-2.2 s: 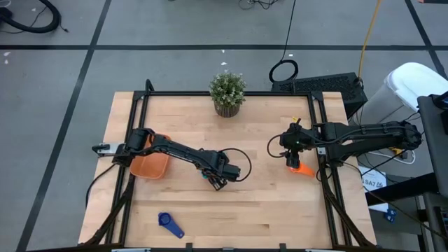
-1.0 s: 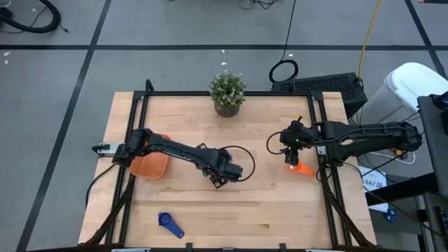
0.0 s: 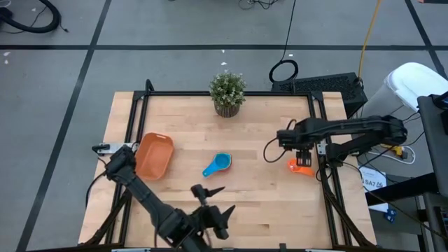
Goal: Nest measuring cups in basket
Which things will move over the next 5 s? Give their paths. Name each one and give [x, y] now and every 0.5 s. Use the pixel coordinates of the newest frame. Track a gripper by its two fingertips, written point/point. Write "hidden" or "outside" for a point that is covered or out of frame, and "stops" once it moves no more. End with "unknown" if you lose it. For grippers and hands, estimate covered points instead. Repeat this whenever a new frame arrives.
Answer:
orange measuring cup: [300, 168] [300, 168] [300, 168] [300, 168] [300, 168] [295, 169] [272, 169] [253, 164] [243, 161] [233, 159] [224, 159]
robot's left gripper: [226, 186]/[235, 205] [239, 204]/[248, 225] [260, 217]/[263, 242] [270, 215]/[271, 240] [268, 215]/[267, 238] [237, 204]/[236, 216] [217, 188]/[216, 196] [215, 192]/[214, 200] [215, 186]/[215, 194] [213, 177]/[215, 184] [211, 181]/[212, 189]
robot's right gripper: [303, 152]/[304, 143] [302, 160]/[302, 151] [295, 162]/[296, 152] [295, 162]/[295, 152] [295, 162]/[296, 153] [290, 164]/[293, 156] [273, 161]/[273, 160] [256, 155]/[256, 155] [238, 142]/[238, 142] [241, 145]/[241, 145] [222, 149]/[222, 149]

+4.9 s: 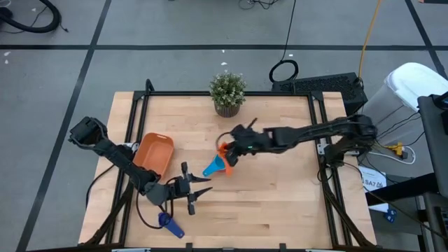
orange measuring cup: [225, 157] [222, 168] [222, 164] [220, 166] [220, 171] stops
robot's left gripper: [212, 181]/[213, 188] [202, 182]/[204, 189] [199, 186]/[201, 193] [199, 186]/[201, 193] [198, 188]/[200, 195] [199, 184]/[201, 191] [203, 174]/[206, 180] [207, 169]/[210, 175] [202, 159]/[205, 164] [194, 157]/[198, 161] [188, 158]/[192, 161]
robot's right gripper: [226, 147]/[226, 147] [223, 159]/[223, 159] [226, 155]/[226, 155] [220, 156]/[222, 155] [221, 162]/[226, 160] [222, 160]/[224, 155] [245, 170]/[242, 163] [253, 178]/[250, 173] [250, 175]/[250, 175] [245, 182]/[245, 182] [234, 186]/[234, 186]

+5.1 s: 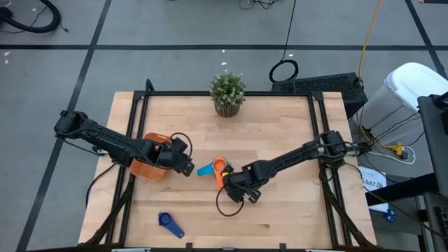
robot's left gripper: [188, 157]/[192, 160] [189, 156]/[192, 159] [190, 154]/[194, 158] [190, 155]/[194, 159] [191, 155]/[195, 159] [192, 155]/[196, 159] [195, 157]/[198, 162] [188, 179]/[190, 184] [168, 219]/[173, 223] [169, 226]/[175, 228] [170, 220]/[176, 220]
robot's right gripper: [234, 187]/[234, 187] [222, 191]/[222, 191] [215, 190]/[215, 190] [216, 186]/[216, 186] [235, 178]/[235, 178] [219, 185]/[219, 185] [231, 176]/[231, 176] [245, 173]/[245, 173] [249, 162]/[249, 162] stops

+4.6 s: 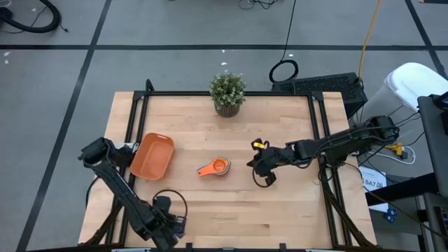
robot's left gripper: [164, 222]/[170, 224] [169, 219]/[176, 219] [167, 216]/[173, 216] [168, 219]/[174, 219] [171, 220]/[173, 221] [186, 212]/[186, 212] [200, 182]/[200, 182] [215, 168]/[215, 168] [217, 167]/[217, 167] [219, 164]/[219, 167] [219, 162]/[219, 169]
robot's right gripper: [247, 164]/[247, 164] [247, 164]/[247, 164] [250, 165]/[250, 165] [250, 165]/[250, 165] [250, 165]/[250, 165] [247, 164]/[247, 164] [255, 160]/[255, 160] [260, 162]/[260, 162] [260, 163]/[260, 163] [261, 167]/[261, 167] [262, 167]/[262, 167]

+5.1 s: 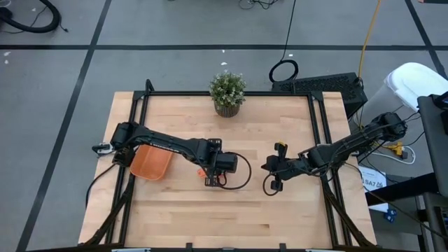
dark blue measuring cup: hidden hidden [217, 159] [216, 160] [214, 162] [213, 165] stops
robot's left gripper: [219, 161]/[219, 167] [218, 135]/[218, 140] [220, 138]/[219, 143] [216, 141]/[215, 146] [205, 147]/[204, 152] [200, 157]/[200, 161] [200, 160]/[199, 164] [200, 161]/[199, 165] [199, 162]/[199, 167] [203, 155]/[203, 160] [210, 161]/[209, 171]

